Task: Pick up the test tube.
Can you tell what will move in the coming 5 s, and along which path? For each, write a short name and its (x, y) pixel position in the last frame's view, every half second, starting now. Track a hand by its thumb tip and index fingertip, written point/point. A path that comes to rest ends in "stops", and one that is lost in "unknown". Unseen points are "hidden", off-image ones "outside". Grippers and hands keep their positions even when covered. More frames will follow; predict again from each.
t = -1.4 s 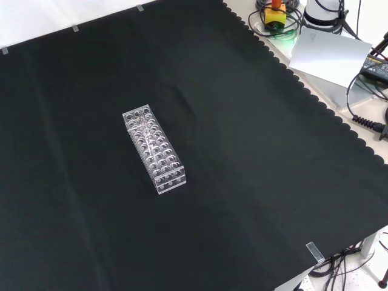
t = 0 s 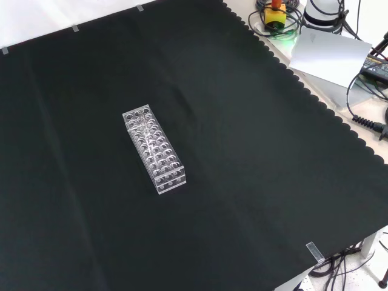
white and black robot hand: outside outside (172, 38)/(121, 33) (162, 65)/(116, 66) (157, 84)/(116, 86) (159, 95)/(121, 99) (165, 105)/(129, 112) (166, 113)/(131, 120) (163, 117)/(130, 124) (159, 117)/(134, 124) (156, 119)/(139, 125)

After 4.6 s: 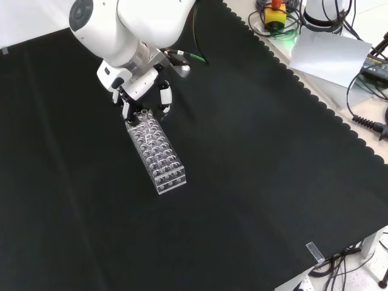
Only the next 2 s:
clear glass test tube: (149, 137) (149, 138) (149, 138) (148, 136) (147, 129)
white and black robot hand: (159, 118)/(135, 124) (156, 119)/(141, 125) (152, 121)/(141, 125) (150, 118)/(139, 121) (149, 111)/(138, 114)

